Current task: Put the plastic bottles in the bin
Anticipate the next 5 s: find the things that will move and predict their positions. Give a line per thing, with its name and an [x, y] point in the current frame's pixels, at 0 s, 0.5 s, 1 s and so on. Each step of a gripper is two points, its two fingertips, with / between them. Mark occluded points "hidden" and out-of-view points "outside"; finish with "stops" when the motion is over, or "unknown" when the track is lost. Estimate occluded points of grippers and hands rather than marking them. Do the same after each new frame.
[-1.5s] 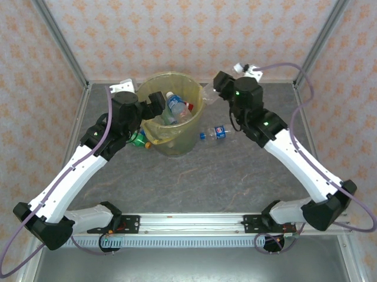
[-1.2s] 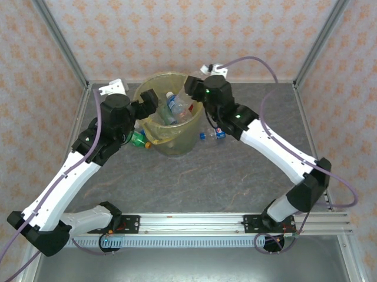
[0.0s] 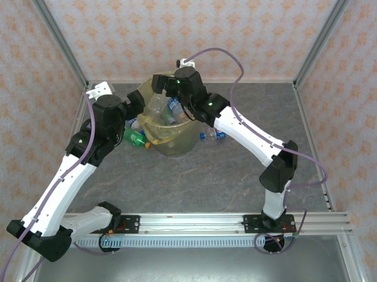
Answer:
green bottle with yellow cap: [134, 137] [134, 137] [134, 137] [134, 137] [133, 138] [130, 135] [117, 112] [118, 78] [157, 81] [176, 100] [173, 109]
robot's left gripper: [111, 104]/[134, 93] [93, 114]/[112, 99] [105, 136]/[115, 119] [119, 138]/[126, 124] [129, 143]/[136, 130] [127, 141]/[132, 132] [109, 113]/[116, 104] [110, 77]/[120, 71] [148, 75]/[160, 73] [169, 94]/[181, 95] [169, 103]/[182, 106]
robot's right gripper: [157, 79]/[180, 81] [177, 81]/[201, 84] [205, 86]/[229, 92] [217, 89]/[240, 97] [218, 91]/[241, 100] [219, 91]/[241, 101] [217, 92]/[239, 101] [211, 93]/[234, 101] stops

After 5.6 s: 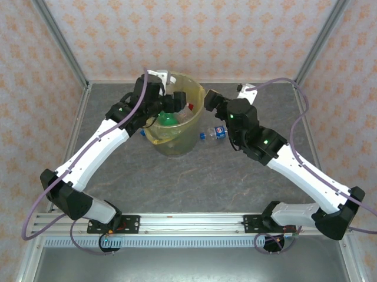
clear Pepsi bottle with blue cap: [217, 133] [217, 133] [217, 133] [217, 133] [218, 131] [219, 129] [220, 127] [234, 98] [221, 70] hidden hidden
robot's left gripper: [163, 94]/[182, 95] [168, 95]/[173, 95] [163, 95]/[174, 94] [138, 82]/[162, 78] [136, 88]/[159, 83] [136, 92]/[159, 88] [136, 93]/[160, 89] [140, 92]/[163, 88] [140, 92]/[163, 88] [133, 90]/[157, 86] [133, 90]/[157, 86]
robot's right gripper: [213, 92]/[236, 100] [219, 91]/[241, 101] [227, 97]/[245, 110] [223, 118]/[235, 132] [221, 124]/[230, 138] [222, 126]/[229, 138] [224, 124]/[230, 134] [249, 89]/[256, 99] [223, 57]/[237, 63] [183, 70]/[198, 70] [179, 74]/[193, 72]

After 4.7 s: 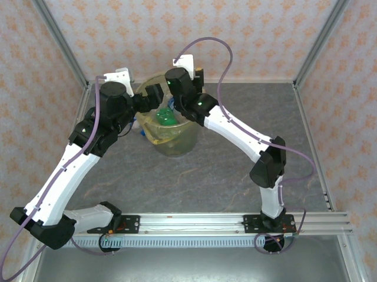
blue-label bottle with blue cap: [134, 123] [134, 123] [134, 123] [134, 123] [134, 123] [134, 123] [134, 123] [134, 123] [130, 118] [122, 105] [114, 93]
robot's left gripper: [133, 90]/[157, 86] [132, 90]/[157, 86] [133, 90]/[157, 86] [129, 89]/[153, 85] [116, 89]/[140, 82] [99, 107]/[116, 92] [114, 118]/[126, 105] [121, 123]/[133, 111] [126, 125]/[134, 116] [121, 110]/[128, 102] [100, 85]/[112, 79]
robot's right gripper: [181, 71]/[196, 70] [176, 79]/[191, 76] [172, 80]/[192, 76] [181, 64]/[194, 64] [177, 77]/[187, 77] [176, 78]/[188, 78] [193, 75]/[217, 77] [216, 84]/[242, 90] [218, 85]/[243, 91] [218, 85]/[243, 92] [215, 87]/[240, 93]

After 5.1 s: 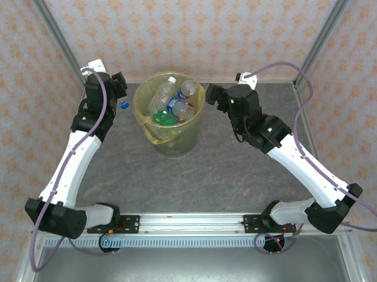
blue-label bottle with blue cap: [112, 90] hidden [161, 89] [168, 92] [175, 101] [177, 103] [178, 106] stops
robot's left gripper: [101, 80]/[115, 75] [129, 71]/[145, 74] [153, 78]/[168, 85] [161, 81]/[176, 89] [160, 78]/[182, 90] [147, 67]/[173, 76] [149, 72]/[173, 80] [159, 80]/[183, 90] [158, 77]/[183, 87] [125, 76]/[153, 76] [77, 132]/[101, 119]
robot's right gripper: [214, 86]/[239, 93] [214, 88]/[238, 94] [216, 89]/[240, 97] [216, 90]/[240, 98] [216, 90]/[240, 98] [214, 91]/[238, 98] [215, 91]/[239, 98] [215, 91]/[239, 98] [215, 90]/[239, 98] [221, 97]/[244, 104] [248, 115]/[270, 125]

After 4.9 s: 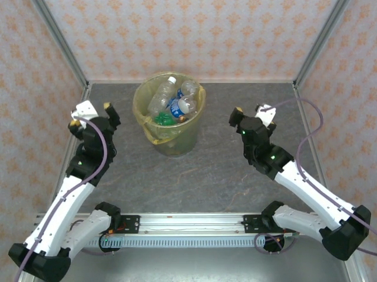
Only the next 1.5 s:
robot's left gripper: [78, 118]/[103, 106] [82, 152]/[102, 139] [92, 141]/[112, 132] [102, 138]/[123, 131]
robot's right gripper: [241, 109]/[264, 118] [264, 131]/[285, 141] [268, 130]/[287, 140] [260, 131]/[279, 138]

